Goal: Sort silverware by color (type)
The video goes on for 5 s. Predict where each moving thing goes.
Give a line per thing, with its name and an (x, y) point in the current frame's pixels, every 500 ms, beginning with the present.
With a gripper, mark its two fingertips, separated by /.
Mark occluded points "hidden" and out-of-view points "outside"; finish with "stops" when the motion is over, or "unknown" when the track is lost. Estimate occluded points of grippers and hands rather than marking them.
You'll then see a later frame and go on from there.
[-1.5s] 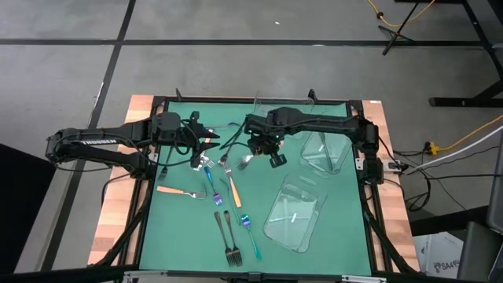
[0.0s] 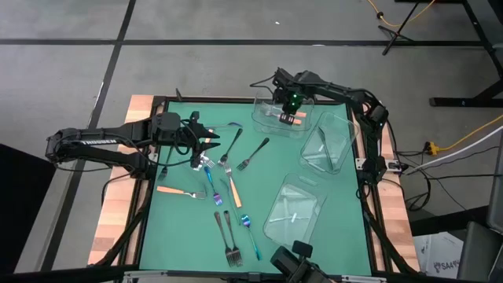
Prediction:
robot's right gripper: (287, 113)/(287, 112) (288, 118)/(288, 117) (287, 117)/(288, 116) (287, 119)/(288, 115) (289, 118)/(291, 114) (275, 116)/(276, 111) (256, 139)/(255, 134) (250, 153)/(249, 149) (252, 158)/(251, 154) stops

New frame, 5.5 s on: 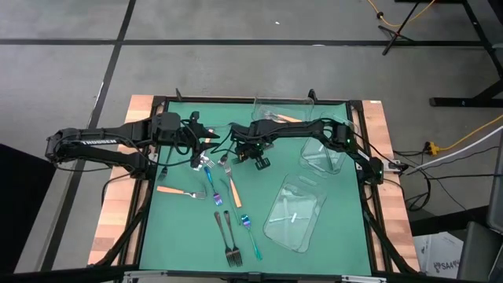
black fork: (252, 153) (255, 148) (266, 138) (288, 129) (318, 126) (334, 133) (328, 142) (326, 144) stops
robot's right gripper: (252, 154)/(252, 153) (254, 149)/(254, 149) (266, 139)/(266, 139) (289, 131)/(289, 131) (315, 116)/(315, 116) (329, 127)/(329, 127) (322, 136)/(322, 136) (323, 141)/(323, 141) (325, 146)/(325, 145) stops

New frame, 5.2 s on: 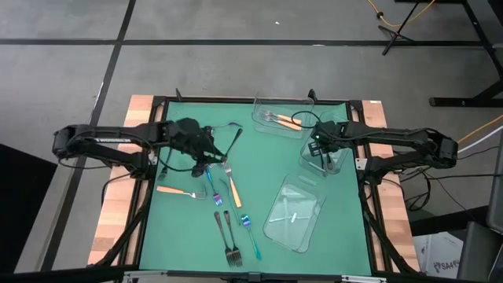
iridescent blue-purple fork: (212, 186) (212, 186) (212, 186) (212, 186) (215, 185) (217, 182) (225, 176) (232, 170) (236, 164) (237, 171) (237, 174)
robot's left gripper: (223, 157)/(222, 163) (219, 182)/(217, 187) (216, 187)/(213, 192) (215, 188)/(212, 192) (214, 189)/(214, 189) (216, 187)/(216, 188) (229, 183)/(229, 183) (247, 165)/(247, 165) (250, 162)/(250, 162) (248, 173)/(248, 174) (247, 176)/(247, 176)
robot's right gripper: (323, 146)/(327, 145) (323, 146)/(327, 145) (323, 147)/(326, 146) (323, 148)/(326, 147) (319, 144)/(323, 142) (312, 134)/(315, 132) (295, 124)/(297, 122) (279, 124)/(280, 120) (261, 140)/(261, 135) (254, 164)/(252, 160) (248, 175)/(246, 171)

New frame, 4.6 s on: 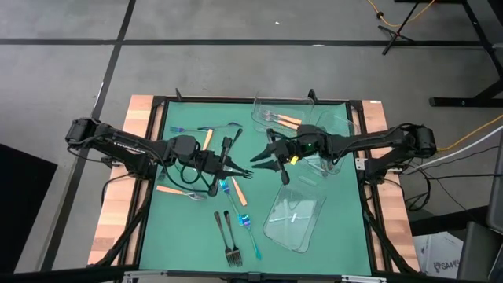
iridescent blue-purple fork: (237, 173) (237, 175) (237, 175) (237, 175) (237, 174) (239, 173) (241, 172) (244, 170) (253, 166) (262, 174) (272, 185)
robot's left gripper: (248, 174)/(247, 175) (247, 176)/(247, 176) (247, 176)/(247, 176) (247, 176)/(247, 176) (247, 176)/(247, 176) (247, 174)/(247, 175) (249, 168)/(248, 172) (249, 168)/(248, 173) (250, 164)/(249, 168) stops
robot's right gripper: (252, 166)/(251, 162) (247, 176)/(245, 171) (245, 174)/(244, 169) (244, 177)/(242, 172) (243, 179)/(242, 174) (243, 177)/(242, 176) (243, 177)/(243, 177) (243, 173)/(243, 173) (255, 167)/(255, 167) (265, 169)/(265, 169) (276, 191)/(276, 191)

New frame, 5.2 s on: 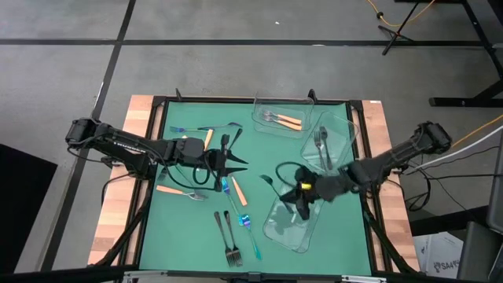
iridescent blue-purple fork: (276, 193) (292, 200) (293, 210) (293, 214) (294, 216) stops
robot's left gripper: (248, 164)/(247, 169) (247, 166)/(246, 170) (247, 166)/(246, 170) (247, 166)/(246, 170) (247, 166)/(246, 170) (247, 166)/(246, 170) (246, 166)/(246, 170) (245, 167)/(244, 172) (239, 148)/(240, 152) (217, 138)/(219, 140) (201, 142)/(204, 144)
robot's right gripper: (281, 199)/(281, 199) (293, 210)/(294, 210) (295, 216)/(295, 216) (294, 216)/(294, 216) (294, 217)/(295, 217) (293, 217)/(297, 216) (294, 213)/(297, 212) (295, 202)/(298, 200) (291, 179)/(293, 176) (288, 156)/(291, 152) (290, 142)/(293, 138)

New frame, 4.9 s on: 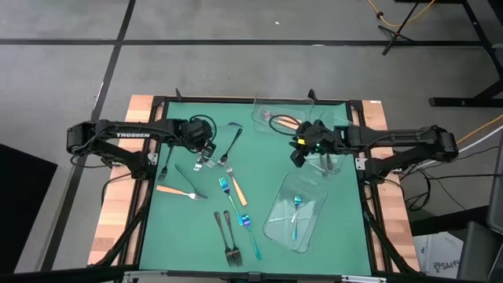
wooden-handled fork: (204, 150) (204, 150) (204, 150) (204, 149) (207, 147) (213, 141) (236, 124) (262, 105) (276, 102) (282, 109) (287, 115)
robot's left gripper: (201, 142)/(204, 144) (202, 144)/(205, 146) (203, 148)/(205, 149) (202, 149)/(205, 151) (203, 149)/(204, 150) (210, 144)/(211, 145) (241, 120)/(242, 122) (262, 102)/(262, 104) (286, 101)/(286, 103) (287, 114)/(287, 115) (287, 114)/(287, 116)

